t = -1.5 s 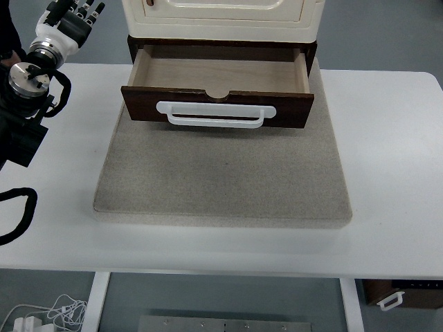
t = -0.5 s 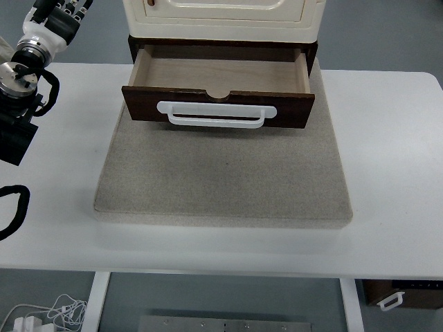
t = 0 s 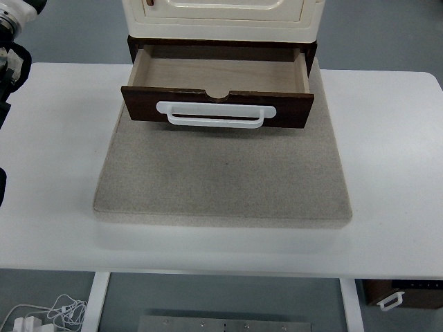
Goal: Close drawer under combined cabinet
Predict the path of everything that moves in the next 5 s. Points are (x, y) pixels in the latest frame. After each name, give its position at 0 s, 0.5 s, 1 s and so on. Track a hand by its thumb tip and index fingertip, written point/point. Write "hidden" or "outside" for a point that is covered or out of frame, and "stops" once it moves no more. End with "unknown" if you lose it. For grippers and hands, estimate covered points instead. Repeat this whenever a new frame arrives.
black and white robot hand: outside outside outside outside outside (217, 152)/(275, 82) (211, 176)/(264, 122) (205, 200)/(252, 161) (202, 189)/(245, 151) (201, 180)/(242, 141) (197, 164)/(234, 125)

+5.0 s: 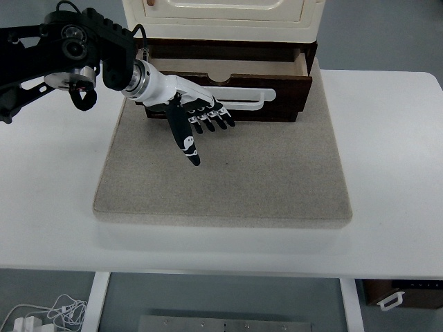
black and white robot hand: (197, 164)/(234, 125) (196, 149)/(225, 107) (194, 133)/(217, 90) (197, 130)/(215, 84) (196, 126)/(214, 81) (199, 123)/(220, 79) (219, 102)/(250, 52) (242, 68)/(284, 7) outside outside outside

